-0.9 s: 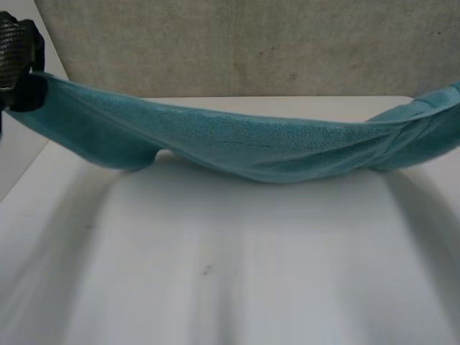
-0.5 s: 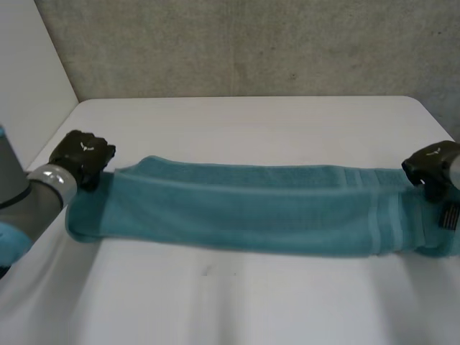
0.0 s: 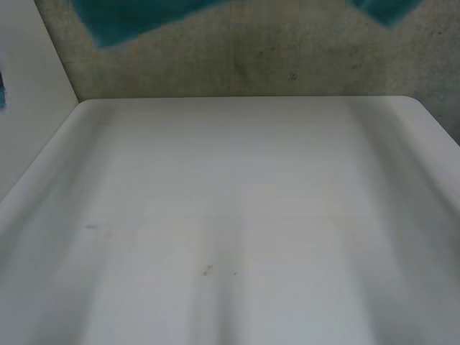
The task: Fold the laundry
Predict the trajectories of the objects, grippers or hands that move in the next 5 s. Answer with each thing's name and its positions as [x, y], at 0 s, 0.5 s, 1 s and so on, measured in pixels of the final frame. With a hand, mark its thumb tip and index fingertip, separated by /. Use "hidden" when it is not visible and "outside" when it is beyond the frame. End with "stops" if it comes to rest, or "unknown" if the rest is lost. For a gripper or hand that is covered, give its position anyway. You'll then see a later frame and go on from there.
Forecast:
teal towel: [176, 9] [248, 153] [256, 192] [260, 202] [263, 194] [264, 187] [264, 187] [270, 187] [276, 188] [283, 188] [272, 190]
left robot hand: outside [107, 161]/[110, 147] [83, 197]/[93, 179] [84, 202]/[96, 171] [101, 185]/[113, 134] [116, 177]/[128, 109] [126, 197]/[133, 128] [127, 201]/[132, 132] [125, 201]/[131, 132] [124, 201]/[129, 132] [129, 203]/[136, 134]
right robot hand: outside [395, 164]/[390, 147] [437, 202]/[419, 182] [446, 207]/[427, 176] [433, 191]/[421, 144] [423, 182]/[417, 128] [426, 206]/[419, 172] [396, 186]/[386, 157] [357, 154]/[345, 126] [318, 121]/[304, 96] [315, 159]/[303, 129]

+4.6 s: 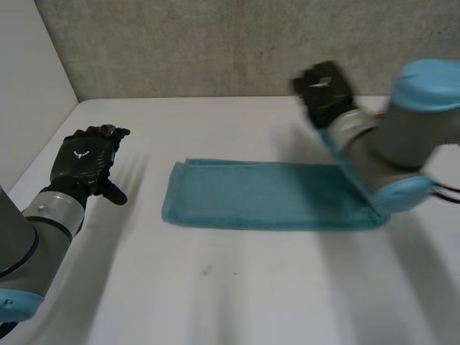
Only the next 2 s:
teal towel: [284, 188] [268, 191] [253, 193] [235, 194] [221, 194]
left robot hand: [124, 201]/[129, 132] [130, 204]/[137, 134] [137, 206]/[146, 136] [132, 190]/[138, 116] [128, 176]/[132, 101]
right robot hand: [310, 115]/[296, 90] [317, 170]/[305, 139] [323, 225]/[314, 188] [253, 219]/[231, 177] [197, 213]/[165, 167]

